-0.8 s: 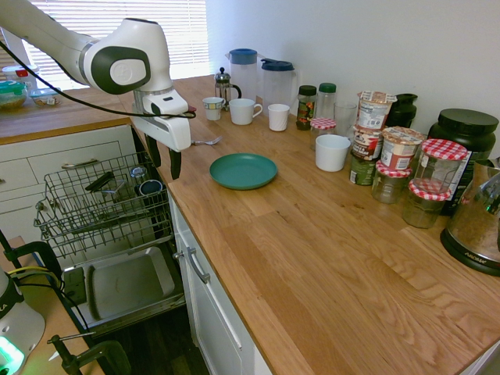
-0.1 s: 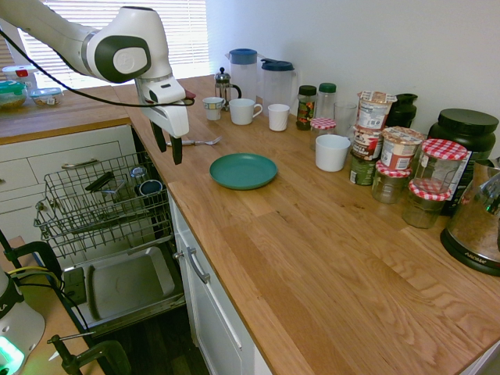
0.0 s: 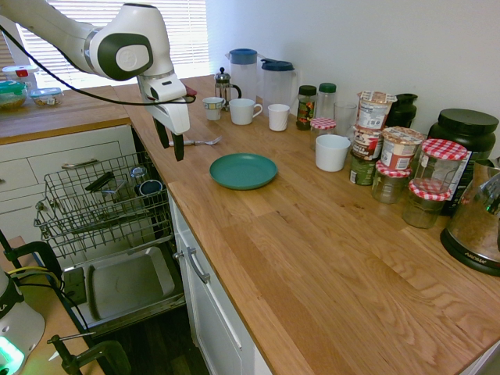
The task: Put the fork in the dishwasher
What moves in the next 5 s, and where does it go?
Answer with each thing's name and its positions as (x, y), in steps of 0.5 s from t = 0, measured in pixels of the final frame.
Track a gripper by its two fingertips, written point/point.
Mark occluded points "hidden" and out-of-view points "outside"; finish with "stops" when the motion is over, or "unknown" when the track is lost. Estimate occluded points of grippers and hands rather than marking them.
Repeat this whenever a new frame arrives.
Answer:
silver fork: (194, 142) (194, 142) (194, 142) (194, 142) (194, 142) (194, 142) (194, 142) (194, 142) (194, 142) (193, 141) (173, 134)
gripper: (181, 158)/(168, 146) (193, 145)/(185, 131) (198, 138)/(192, 126) (196, 134)/(193, 123) (200, 138)/(199, 129) (199, 142)/(198, 133) (197, 146)/(196, 137) (197, 145)/(197, 137) (199, 143)/(198, 139) (198, 141)/(198, 140) (182, 133)/(182, 133)

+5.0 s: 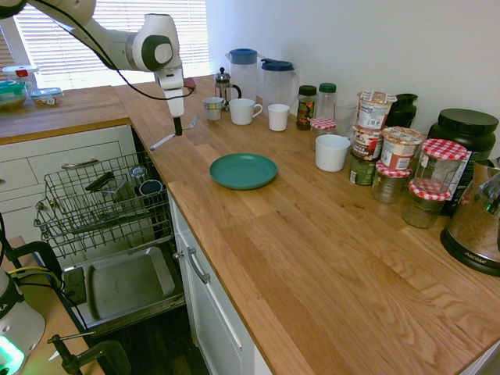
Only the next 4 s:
silver fork: (173, 134) (135, 139) (112, 153) (91, 168) (81, 200) (85, 208) (89, 217) (92, 223) (92, 223)
gripper: (182, 133)/(182, 133) (143, 135)/(143, 135) (115, 147)/(115, 147) (98, 164)/(98, 164) (89, 196)/(89, 195) (97, 205)/(96, 205) (99, 210)/(99, 210) (99, 210)/(99, 209) (102, 209)/(100, 201)

